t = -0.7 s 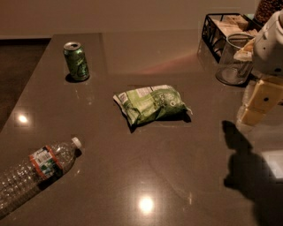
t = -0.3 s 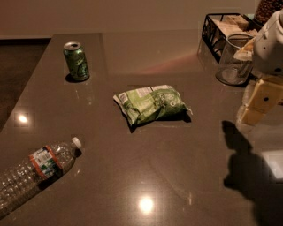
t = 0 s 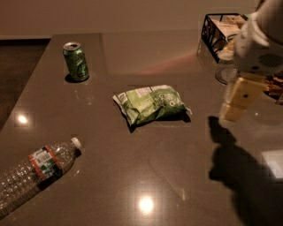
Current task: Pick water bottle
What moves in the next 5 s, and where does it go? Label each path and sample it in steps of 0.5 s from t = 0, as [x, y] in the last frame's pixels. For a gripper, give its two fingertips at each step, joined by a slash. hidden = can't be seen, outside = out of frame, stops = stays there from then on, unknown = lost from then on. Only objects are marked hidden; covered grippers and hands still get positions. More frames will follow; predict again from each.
clear plastic water bottle: [34, 175] [34, 175] [34, 175] [34, 175] [34, 175] [34, 175] [34, 175] [34, 175] [34, 175] [32, 173] [29, 165]
robot gripper: [225, 124]/[220, 55] [197, 121]/[192, 56] [168, 123]/[162, 60] [140, 127]/[132, 65] [118, 138]/[108, 74] [100, 153]/[87, 87] [88, 165]/[69, 100] [81, 177]/[56, 114] [76, 190]/[49, 129] [68, 184]/[49, 143] [62, 168]/[53, 147]

